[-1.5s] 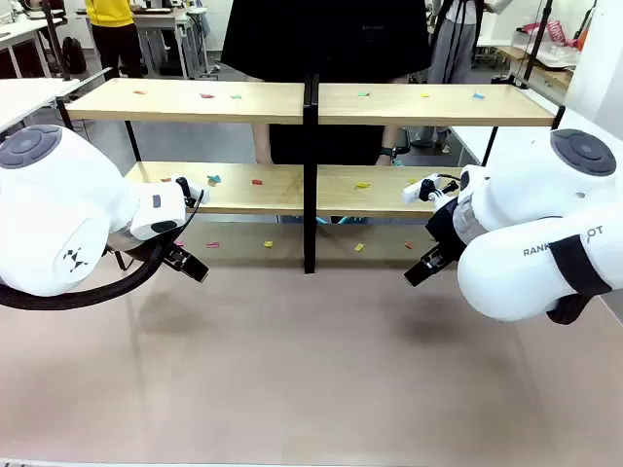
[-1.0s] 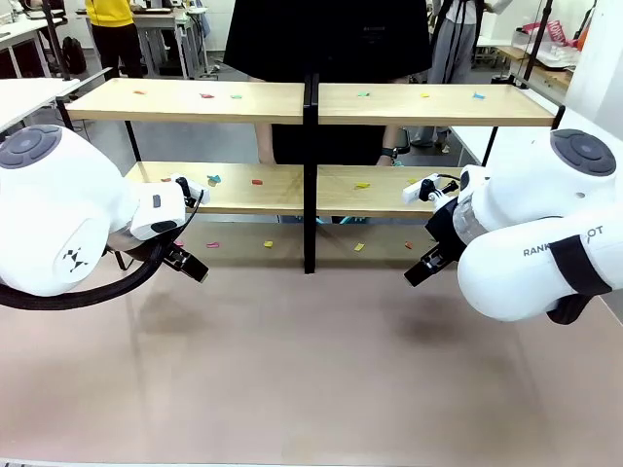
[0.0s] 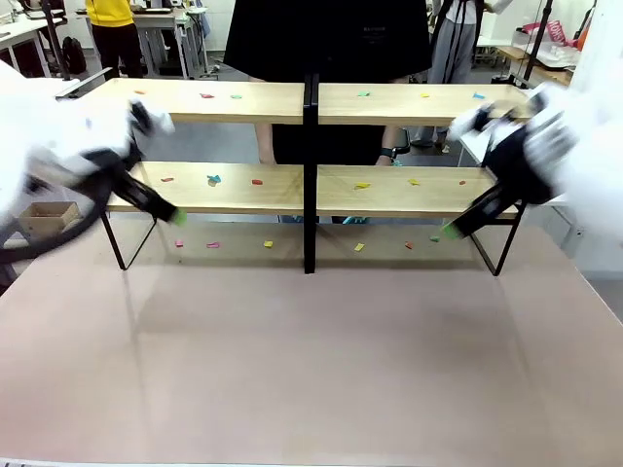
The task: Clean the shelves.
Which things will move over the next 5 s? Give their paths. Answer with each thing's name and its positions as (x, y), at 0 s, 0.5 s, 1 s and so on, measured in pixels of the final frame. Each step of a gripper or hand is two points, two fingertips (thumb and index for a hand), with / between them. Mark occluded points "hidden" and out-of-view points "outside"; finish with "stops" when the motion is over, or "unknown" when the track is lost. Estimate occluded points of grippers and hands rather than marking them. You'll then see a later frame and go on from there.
turquoise microfiber duster: (370, 193) (362, 177) (354, 162) (347, 129) (345, 23) (366, 5) (382, 2) (394, 5) (433, 9) (447, 17) (445, 17)
hand on the right: (369, 181)/(373, 196) (367, 166)/(370, 184) (365, 152)/(367, 173) (361, 118)/(360, 140) (348, 8)/(333, 18) outside (401, 0)/(389, 0) (407, 0)/(392, 2) (422, 19)/(406, 31) (430, 24)/(414, 34) (430, 25)/(414, 34)
robot's left gripper: (176, 226)/(143, 202) (40, 96)/(10, 68) (13, 15)/outside (45, 55)/(14, 36) (53, 84)/(26, 70) stops
robot's right gripper: (473, 208)/(441, 232) outside/(607, 166) outside outside outside outside outside outside outside outside outside

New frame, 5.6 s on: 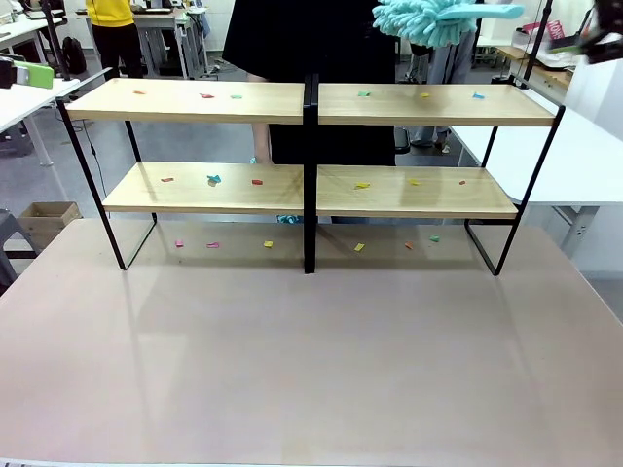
turquoise microfiber duster: (444, 18) (444, 17) (444, 17) (445, 16) (445, 16) (433, 12) (496, 8) (565, 51) (585, 143) hidden hidden
turquoise microfiber duster: (279, 198) (279, 198) (279, 198) (280, 198) (282, 198) (288, 198) (304, 203) (284, 212) (295, 204) (314, 192) (335, 179)
hand on the left: (270, 184)/(264, 196) (270, 184)/(264, 196) (270, 184)/(264, 196) (271, 184)/(265, 196) (274, 184)/(268, 196) (282, 184)/(276, 196) (294, 189)/(288, 200) (274, 213)/(268, 222) (272, 213)/(266, 222) (287, 188)/(279, 197) (306, 157)/(296, 166)
hand on the right: (430, 25)/(414, 35) (430, 25)/(414, 35) (431, 25)/(414, 35) (432, 26)/(415, 36) (433, 27)/(417, 37) (418, 34)/(392, 44) (398, 181)/(401, 196) (383, 213)/(386, 223) (381, 213)/(385, 224) (362, 190)/(362, 200) (339, 161)/(333, 169)
robot's right gripper: (536, 46)/outside (487, 32)/outside (485, 46)/outside (465, 38)/outside (460, 19)/(460, 5) (453, 23)/(452, 14) (546, 20)/(547, 10) outside outside outside outside

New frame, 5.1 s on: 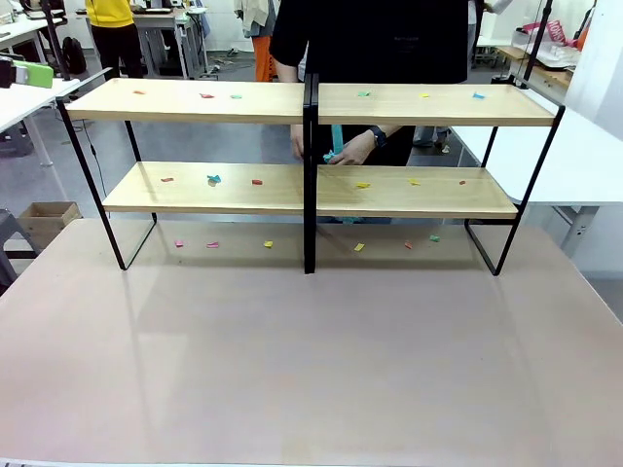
turquoise microfiber duster: hidden hidden hidden hidden (547, 36) (506, 47) (436, 31) (366, 46) (300, 59) (271, 78) (233, 77)
turquoise microfiber duster: (340, 176) (346, 180) (294, 91) (265, 62) (266, 116) (242, 138) (196, 139) (159, 141) (148, 142) (159, 135) (233, 147)
green paper scrap: (236, 96) (236, 96) (236, 96) (236, 96) (236, 96) (236, 96) (236, 96) (236, 96) (236, 96) (232, 96) (222, 95)
red paper scrap: (167, 179) (167, 179) (167, 179) (167, 179) (167, 179) (167, 179) (167, 179) hidden (153, 232) stops
blue paper scrap: (214, 179) (214, 179) (214, 179) (214, 179) (214, 179) (214, 179) hidden hidden (162, 229) stops
red paper scrap: (257, 182) (257, 182) (257, 182) (257, 182) (252, 182) (227, 183) (181, 183) hidden (142, 248) stops
hand on the left: (310, 151)/(300, 160) (317, 133)/(309, 143) (269, 57)/(264, 79) (243, 30)/(239, 54) (250, 70)/(241, 83) (246, 86)/(237, 96) (217, 91)/(204, 99) (199, 96)/(184, 103) (202, 98)/(188, 106) (219, 99)/(206, 109) (268, 119)/(255, 127)
hand on the right: (334, 156)/(327, 163) (320, 152)/(318, 164) (358, 174)/(360, 188) (378, 186)/(381, 200) (373, 183)/(375, 198) (376, 185)/(379, 198) (376, 185)/(379, 199) (376, 186)/(379, 199) (377, 186)/(380, 199) (381, 186)/(384, 200) (389, 189)/(392, 202)
robot's right gripper: outside outside outside outside outside outside (416, 85)/(408, 85) (426, 80)/(418, 79) (340, 85)/(331, 86) (285, 99)/(276, 100) (254, 93)/(245, 94)

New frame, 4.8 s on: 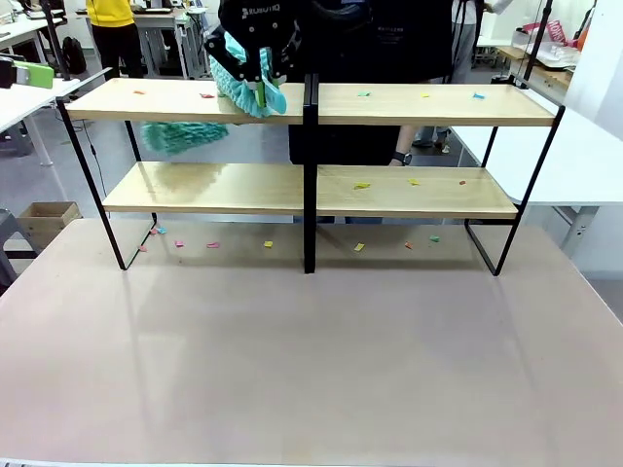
turquoise microfiber duster: (247, 78) (211, 75) (193, 78) (185, 83) (187, 80) (197, 72) (238, 56) (395, 33) (514, 39) (608, 64) hidden
turquoise microfiber duster: (194, 127) (292, 176) (297, 197) (297, 200) hidden hidden hidden (300, 197) (313, 152) (335, 75) (334, 51)
orange paper scrap: (139, 92) (139, 92) (139, 92) (128, 95) (111, 132) (160, 274) (170, 303) stops
red paper scrap: (206, 95) hidden hidden hidden hidden (90, 328) stops
green paper scrap: (222, 95) hidden hidden hidden hidden hidden hidden (183, 95) stops
hand on the left: (249, 103)/(237, 114) (296, 144)/(283, 148) (301, 174)/(292, 182) (293, 191)/(286, 202) (283, 209)/(280, 221) (282, 211)/(275, 221) (279, 210)/(274, 221) (294, 182)/(286, 191) (301, 123)/(295, 133) (304, 45)/(301, 56) (330, 20)/(319, 34)
hand on the right: (385, 188)/(387, 201) (395, 190)/(398, 203) (407, 192)/(410, 205) (395, 201)/(398, 213) (390, 213)/(390, 223) (396, 213)/(397, 223) (395, 213)/(393, 224) (403, 199)/(404, 212) (407, 193)/(410, 206) (409, 192)/(412, 205) (412, 192)/(415, 206)
robot's right gripper: (264, 97)/(256, 99) (231, 99)/(222, 100) (218, 104)/(210, 104) (221, 113)/(214, 114) (247, 93)/(242, 94) (290, 74)/(287, 73) (330, 61)/(327, 59) (433, 43)/(428, 40) outside outside outside

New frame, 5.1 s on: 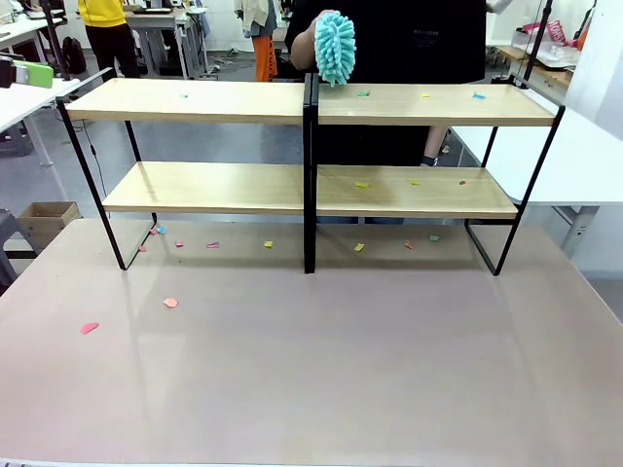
turquoise microfiber duster: hidden (618, 19) (615, 6) (609, 14) (603, 23) (597, 32) (604, 25) (605, 29) (604, 31) (565, 35) (370, 18)
turquoise microfiber duster: (334, 47) (338, 62) (392, 66) (420, 66) (449, 66) (477, 66) (490, 59) (479, 25) (414, 86) (321, 198) hidden
green paper scrap: (364, 94) (364, 94) (416, 96) (448, 142) (481, 187) (514, 233) (535, 263) stops
yellow paper scrap: (424, 95) (424, 95) (424, 95) hidden hidden hidden (477, 253) stops
blue paper scrap: (479, 95) (479, 95) (479, 95) (479, 121) (478, 147) (478, 172) (478, 188) stops
hand on the left: (335, 15)/(322, 29) (355, 28)/(343, 36) (388, 31)/(376, 51) (407, 33)/(397, 51) (425, 35)/(418, 52) (444, 37)/(440, 52) (449, 35)/(448, 49) (430, 23)/(431, 36) (353, 99)/(349, 112) (314, 172)/(307, 183) (300, 201)/(295, 212)
hand on the right: (413, 193)/(416, 206) (414, 193)/(417, 206) (418, 193)/(421, 206) (418, 192)/(421, 206) (419, 192)/(422, 205) (420, 191)/(423, 205) (421, 191)/(424, 204) (422, 192)/(424, 205) (423, 193)/(426, 206) (420, 196)/(422, 209) (407, 212)/(409, 223)
robot's right gripper: outside outside outside outside outside outside outside outside outside outside (371, 47)/(364, 44)

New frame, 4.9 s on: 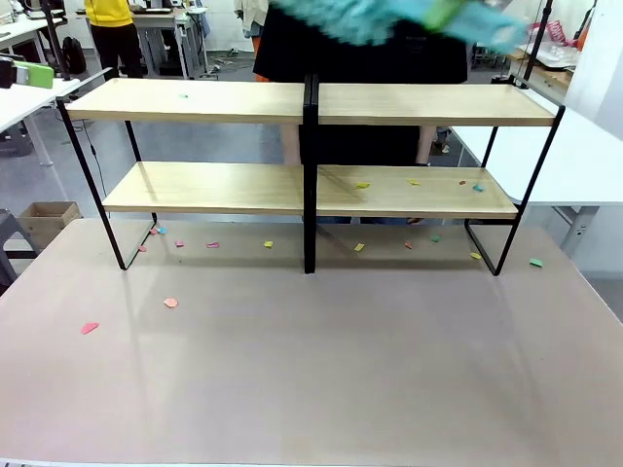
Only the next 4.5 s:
turquoise microfiber duster: (389, 12) (294, 41) (237, 62) (255, 59) (262, 67) (253, 75) (275, 73) (352, 46) (446, 42) (534, 47)
turquoise microfiber duster: hidden hidden hidden (295, 199) (299, 198) (323, 171) (342, 111) (344, 142) (392, 149) (437, 152)
green paper scrap: (183, 95) (183, 95) (183, 95) (183, 95) (183, 95) hidden hidden (198, 320) stops
hand on the left: (302, 198)/(296, 210) (291, 211)/(289, 222) (286, 211)/(283, 222) (291, 194)/(285, 205) (299, 179)/(291, 189) (311, 132)/(305, 143) (326, 60)/(319, 73) (350, 91)/(338, 101) (392, 100)/(382, 110) (420, 112)/(412, 127)
hand on the right: (408, 211)/(409, 223) (406, 214)/(409, 225) (403, 214)/(406, 225) (391, 188)/(391, 202) (394, 176)/(395, 190) (402, 173)/(404, 188) (401, 173)/(403, 188) (399, 173)/(400, 188) (401, 173)/(403, 188) (404, 173)/(407, 188)
robot's right gripper: (408, 34)/(401, 31) (357, 67)/(350, 65) (289, 86)/(282, 86) (302, 78)/(296, 78) (309, 92)/(303, 93) (312, 87)/(308, 89) (381, 71)/(380, 72) (449, 66)/(449, 66) outside outside

